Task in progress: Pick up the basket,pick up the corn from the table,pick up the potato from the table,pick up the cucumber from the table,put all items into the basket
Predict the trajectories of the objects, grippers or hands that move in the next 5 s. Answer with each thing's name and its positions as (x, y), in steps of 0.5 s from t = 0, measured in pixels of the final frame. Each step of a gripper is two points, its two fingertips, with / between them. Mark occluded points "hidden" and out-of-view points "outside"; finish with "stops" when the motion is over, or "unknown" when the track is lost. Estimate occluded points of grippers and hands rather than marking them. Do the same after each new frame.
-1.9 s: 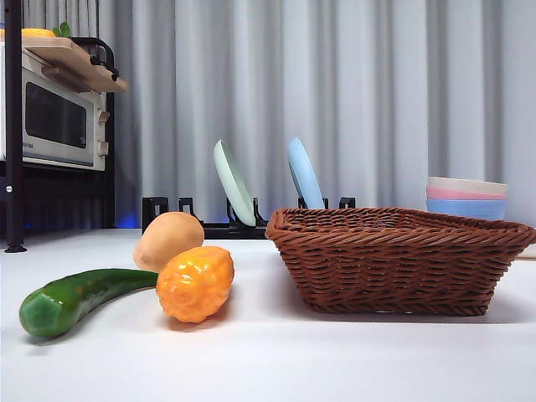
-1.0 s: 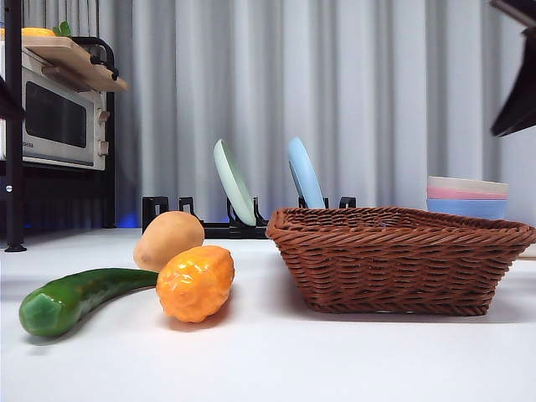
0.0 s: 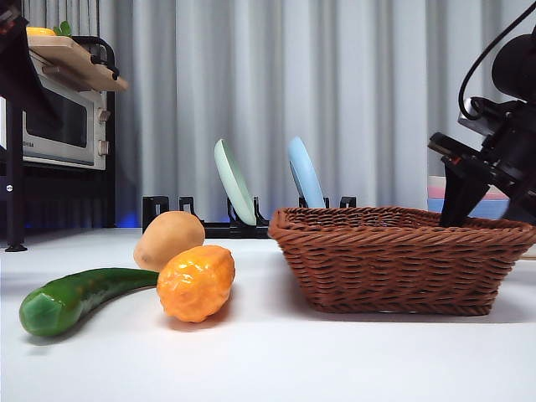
brown wicker basket: (404, 260) (421, 229) (429, 152) (428, 148) (403, 150) (385, 148) stops
tan potato: (169, 243) (169, 243) (169, 240) (167, 174) (252, 57) (337, 72) (373, 112) (380, 115) stops
green cucumber: (90, 299) (90, 299) (90, 299) (90, 299) (90, 299) (90, 299) (90, 299) (90, 299) (90, 299) (89, 299) (102, 156)
left gripper: (5, 156)/(61, 125) (52, 140)/(110, 102) (151, 213)/(207, 199) (143, 173)/(201, 164) (226, 68)/(285, 54) (308, 86)/(380, 74) (295, 69)/(379, 37) (101, 27)/(176, 3) (41, 222)/(126, 219) (60, 276)/(117, 281) (78, 156)/(122, 161)
right gripper: (439, 234)/(482, 250) (448, 190)/(459, 194) (466, 115)/(476, 119) (462, 112)/(472, 116) (432, 117)/(442, 120) (411, 114)/(421, 118) (411, 109)/(421, 113) stops

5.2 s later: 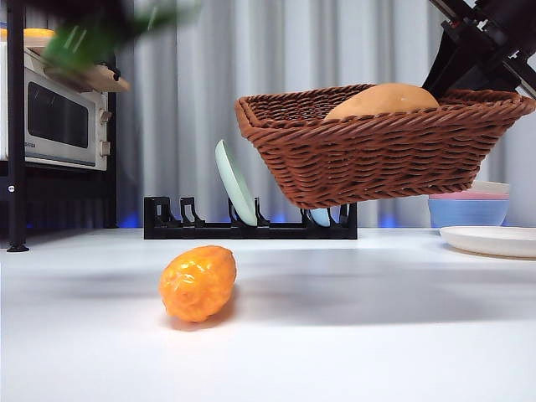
brown wicker basket: (386, 146) (375, 146) (370, 145) (374, 137) (392, 130) (405, 132) (405, 133) (369, 135) (351, 138) (340, 186) (326, 246)
tan potato: (381, 117) (372, 116) (368, 115) (373, 113) (388, 111) (401, 113) (401, 113) (369, 105) (352, 103) (341, 154) (329, 219)
green cucumber: (113, 35) hidden (289, 104) hidden hidden hidden hidden hidden hidden hidden hidden
orange corn cob: (196, 284) (196, 284) (196, 284) (196, 284) (196, 284) (187, 282) hidden (295, 8) (303, 73) hidden hidden
left gripper: (84, 38)/(130, 40) outside (271, 104)/(301, 95) outside (123, 163)/(213, 125) (154, 271)/(236, 273) outside (272, 20)/(330, 7) (290, 70)/(354, 43) outside outside
right gripper: (415, 110)/(425, 114) (404, 106)/(414, 110) (399, 103)/(410, 107) (406, 97)/(417, 101) (428, 95)/(438, 99) (443, 98)/(453, 103) (443, 99)/(453, 103) (409, 93)/(419, 97) (390, 91)/(400, 95) (385, 143)/(396, 147) (367, 189)/(406, 205)

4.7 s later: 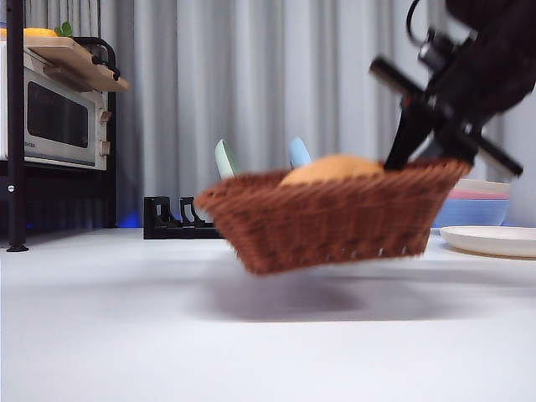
brown wicker basket: (332, 217) (322, 263) stops
tan potato: (333, 187) (326, 238) stops
right gripper: (382, 177)/(394, 181) (359, 194)/(413, 217) (406, 36)/(436, 58) outside outside outside outside outside outside outside outside

